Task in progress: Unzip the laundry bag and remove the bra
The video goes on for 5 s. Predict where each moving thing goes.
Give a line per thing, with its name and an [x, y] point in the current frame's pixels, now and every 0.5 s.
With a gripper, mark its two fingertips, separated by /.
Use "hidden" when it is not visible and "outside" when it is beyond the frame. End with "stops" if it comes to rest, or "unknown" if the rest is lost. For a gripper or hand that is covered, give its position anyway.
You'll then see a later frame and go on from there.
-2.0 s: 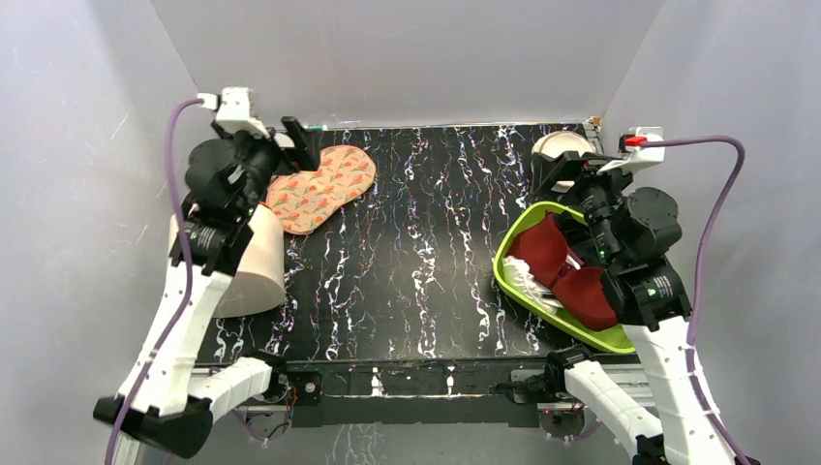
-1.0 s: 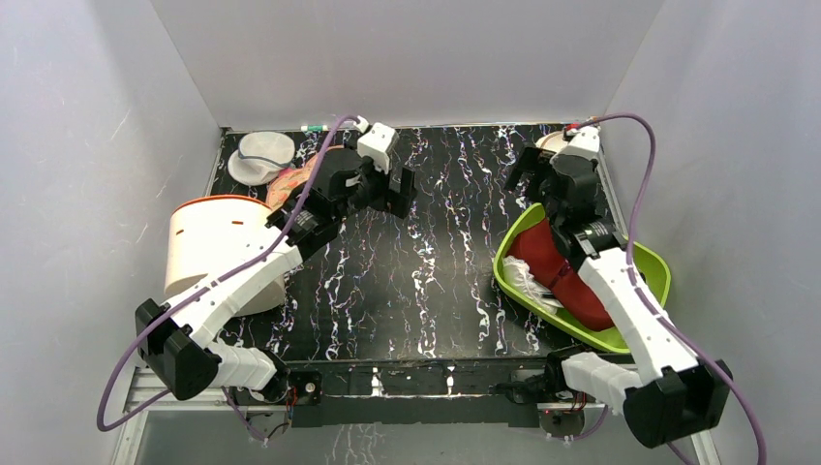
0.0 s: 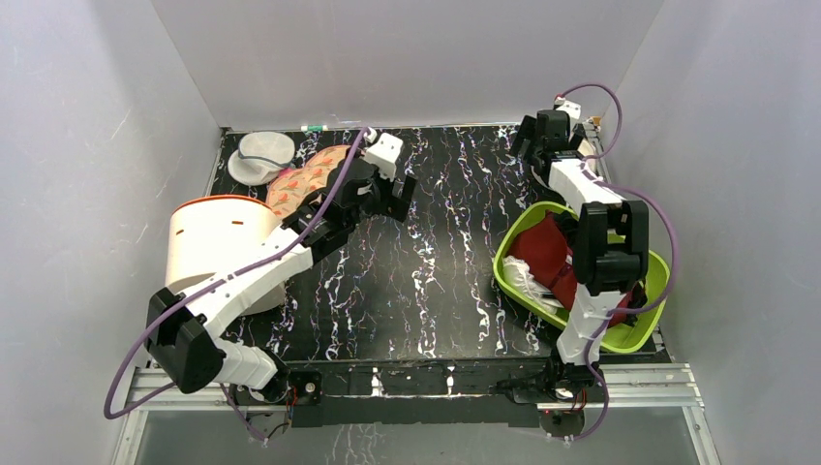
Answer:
round white mesh laundry bag: [563, 161] [562, 161] [558, 163] [510, 185] [440, 215] [428, 218] [429, 218] [426, 218] [426, 218] [426, 222] [428, 226]
robot's left gripper: [376, 175]/[411, 194] [377, 179]/[412, 198] [377, 179]/[412, 198] [374, 178]/[408, 196] [359, 167]/[397, 184] [361, 168]/[399, 184] [390, 186]/[422, 207] [410, 201]/[436, 224] [407, 223]/[425, 256] [412, 232]/[422, 261] [416, 240]/[417, 242]
robot's right gripper: [520, 147]/[552, 158] [528, 144]/[560, 156] [516, 167]/[547, 174] [426, 207]/[457, 205] [391, 238]/[421, 233] [444, 236]/[475, 237] [441, 206]/[467, 206] [438, 233]/[448, 235] [435, 233]/[437, 234] stops

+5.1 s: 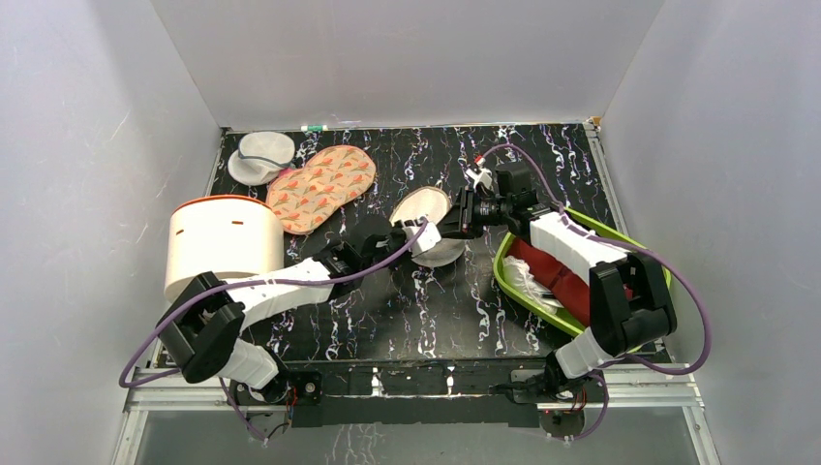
robot's left gripper: [415, 239]/[417, 244] [420, 236]/[420, 236] [425, 231]/[425, 231] [421, 223]/[421, 223] stops
robot's right gripper: [432, 233]/[433, 234] [443, 219]/[462, 220] [460, 213]/[491, 207] [428, 246]/[448, 219] [431, 233]/[442, 216] [427, 232]/[433, 219] [427, 220]/[433, 209] [427, 216]/[433, 206] [432, 208]/[436, 204] stops

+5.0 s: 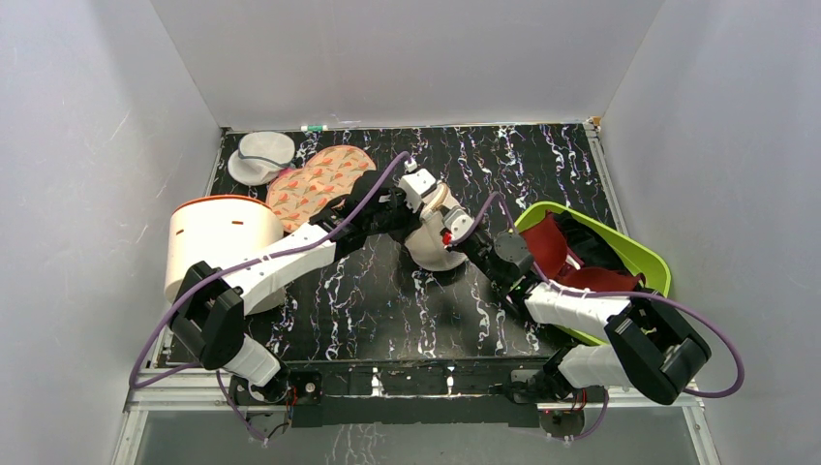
round white mesh laundry bag: [436, 229] [437, 232] [439, 235] [439, 234] [439, 234] [439, 234] [439, 234] [438, 234] [434, 240] [425, 249] [423, 249]
robot's right gripper: [441, 208]/[441, 208] [448, 210]/[465, 197] [442, 194]/[455, 184] [438, 211]/[445, 205] [436, 212]/[441, 207] [436, 214]/[439, 212] [435, 214]/[436, 214] [445, 203]/[445, 203] [431, 214]/[431, 214] [427, 220]/[427, 220] [440, 215]/[440, 215]

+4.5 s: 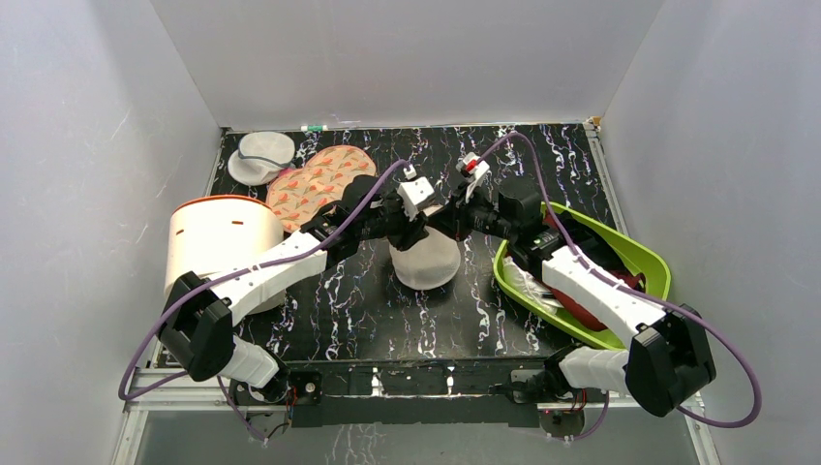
robot's left gripper: [423, 223]/[429, 233] [422, 224]/[423, 225] [422, 223]/[422, 225] [422, 223]/[427, 232] [423, 225]/[423, 226] [416, 213]/[428, 233] [421, 217]/[428, 229] [425, 224]/[425, 224] [425, 218]/[426, 218] [421, 213]/[425, 220] [413, 202]/[425, 221]
robot's right gripper: [426, 219]/[426, 219] [433, 218]/[433, 218] [443, 213]/[443, 213] [430, 225]/[430, 225] [437, 215]/[437, 215] [442, 215]/[442, 215] [429, 221]/[429, 221] [427, 218]/[427, 218] [442, 210]/[442, 210] [432, 208]/[432, 208] [430, 208]/[430, 208]

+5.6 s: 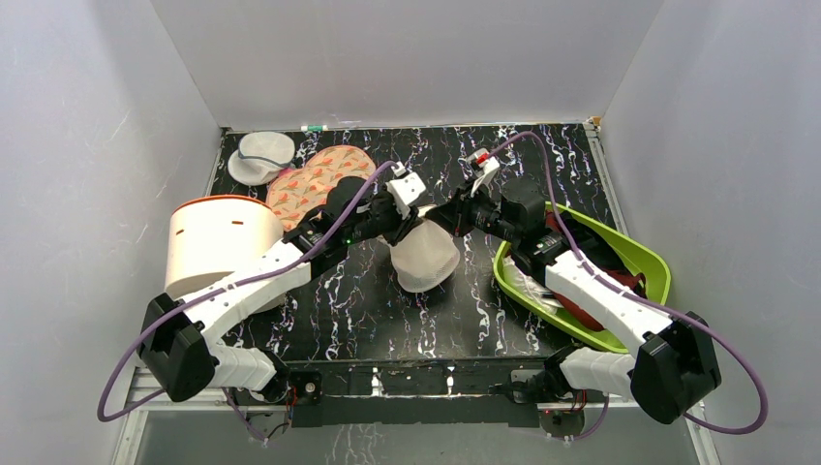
robot's right gripper: [426, 213]/[426, 213] [426, 213]/[426, 213] [442, 204]/[442, 204] [432, 210]/[432, 210] [422, 213]/[422, 213] [427, 208]/[427, 208] [440, 205]/[440, 205] [429, 213]/[429, 213] [427, 211]/[427, 211] [444, 206]/[444, 206] [428, 216]/[428, 216]

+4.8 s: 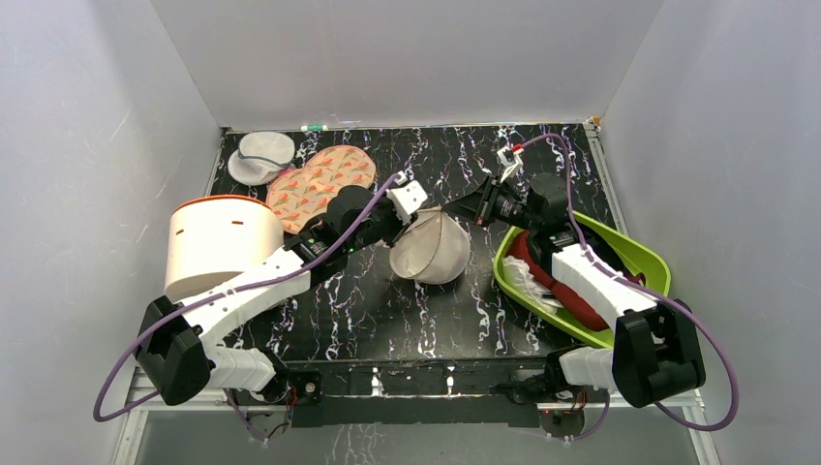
round white mesh laundry bag: [430, 245] [422, 251] [428, 251] [430, 247] [422, 254] [428, 256] [425, 254] [419, 258] [418, 254] [406, 255] [385, 259]
robot's left gripper: [414, 212]/[418, 217] [414, 214]/[418, 220] [417, 217]/[417, 217] [415, 213]/[417, 215] [414, 215]/[419, 222] [416, 218]/[416, 218] [415, 214]/[415, 214] [415, 217]/[418, 222] [412, 216]/[412, 216] [404, 216]/[404, 216] [389, 216]/[389, 216]
robot's right gripper: [443, 207]/[443, 207] [427, 217]/[427, 217] [432, 210]/[432, 210] [435, 212]/[435, 212] [424, 219]/[424, 219] [431, 212]/[431, 212] [442, 214]/[442, 214] [429, 224]/[429, 224] [435, 219]/[435, 219] [437, 218]/[440, 218] [440, 233]/[450, 229]

